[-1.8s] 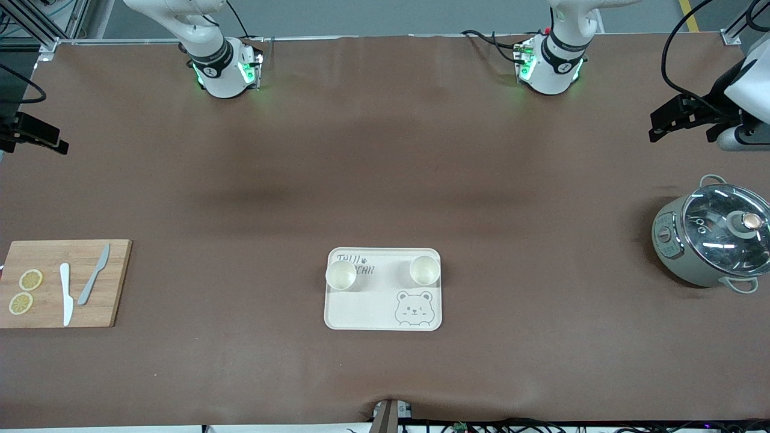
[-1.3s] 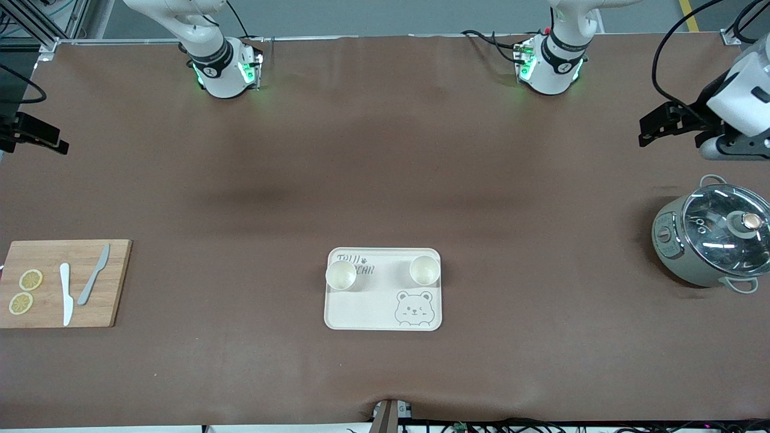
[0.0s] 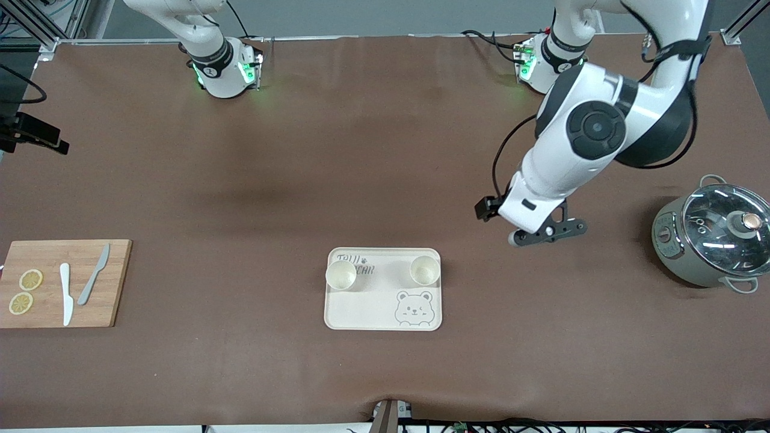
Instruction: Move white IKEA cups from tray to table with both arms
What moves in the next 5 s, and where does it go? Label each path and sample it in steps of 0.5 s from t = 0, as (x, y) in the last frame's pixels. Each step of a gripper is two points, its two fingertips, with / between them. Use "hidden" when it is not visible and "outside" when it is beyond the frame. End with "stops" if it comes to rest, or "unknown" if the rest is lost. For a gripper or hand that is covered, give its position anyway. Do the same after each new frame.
white cup: (425, 271) (425, 271) (425, 271) (425, 271) (425, 270) (426, 270) (435, 276) (477, 282) (544, 271) (572, 257) (568, 249)
robot's left gripper: (486, 217)/(526, 209) (445, 256)/(480, 246) (432, 273)/(464, 264) (428, 269)/(453, 262) (431, 270)/(444, 267) (436, 269)/(437, 269) (440, 278)/(442, 278) (488, 281)/(489, 281) (558, 270)/(559, 270) (586, 257)/(587, 257) (577, 248)/(578, 248)
robot's right gripper: (17, 148)/(66, 150) (18, 148)/(66, 150) (18, 148)/(66, 150) (17, 148)/(66, 150) (16, 151)/(65, 152) (37, 169)/(83, 170) (68, 188)/(113, 186) (129, 221)/(169, 220) (208, 249)/(243, 255) (272, 264)/(304, 274) (301, 265)/(331, 277)

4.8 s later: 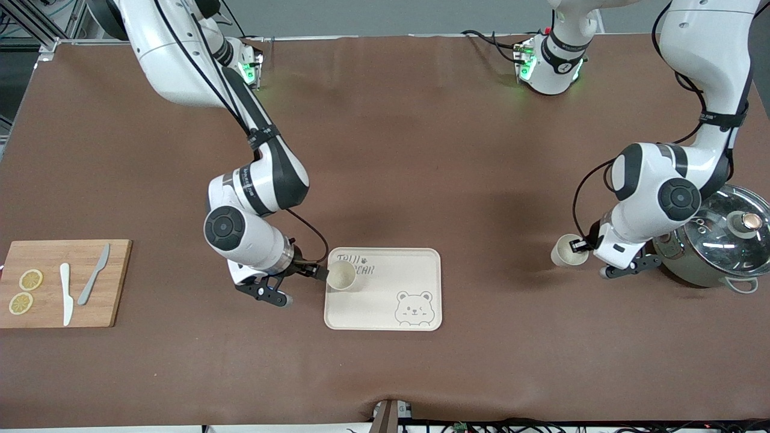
white cup: (342, 275) (342, 275) (341, 276) (331, 278) (281, 273) (191, 249) (151, 233) (161, 236) stops
robot's left gripper: (579, 250)/(580, 250) (575, 246)/(576, 245) (572, 249)/(586, 245) (588, 258)/(621, 248) (638, 253)/(678, 242) (675, 228)/(723, 220) (684, 190)/(736, 181) (665, 145)/(721, 140) (655, 128)/(707, 124) (647, 128)/(699, 124) (649, 132)/(701, 129)
robot's right gripper: (291, 265)/(322, 276) (318, 265)/(343, 274) (328, 269)/(335, 272) (325, 273)/(326, 273) (268, 269)/(268, 269) (172, 248)/(173, 248) (133, 235)/(134, 235) (145, 238)/(146, 238) (143, 238)/(149, 237) (141, 236)/(156, 233) (125, 235)/(149, 230)

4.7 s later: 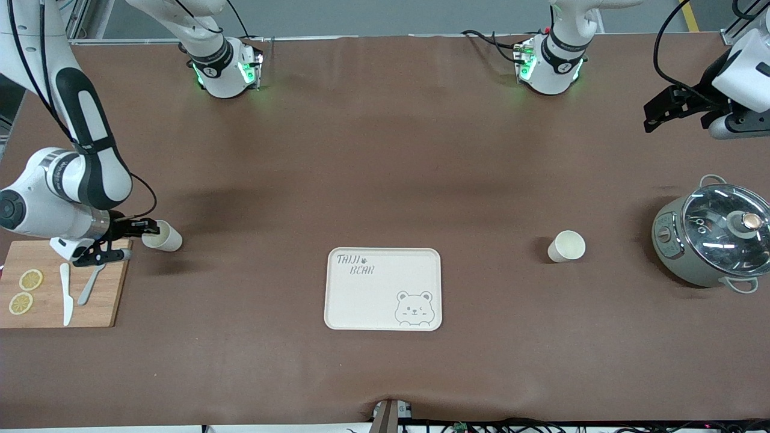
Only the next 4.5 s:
robot's left gripper: (648, 128)/(700, 125) (648, 136)/(700, 133) (648, 140)/(701, 137) (649, 141)/(702, 137) (649, 141)/(702, 138) (646, 148)/(698, 145) (649, 149)/(700, 146) (653, 148)/(706, 145) (658, 147)/(712, 143) (658, 144)/(712, 140)
robot's right gripper: (141, 233)/(157, 230) (110, 241)/(141, 235) (77, 247)/(111, 247) (44, 202)/(85, 204) (13, 163)/(61, 163) (21, 160)/(73, 159) (27, 154)/(77, 153) (16, 152)/(68, 151) stops

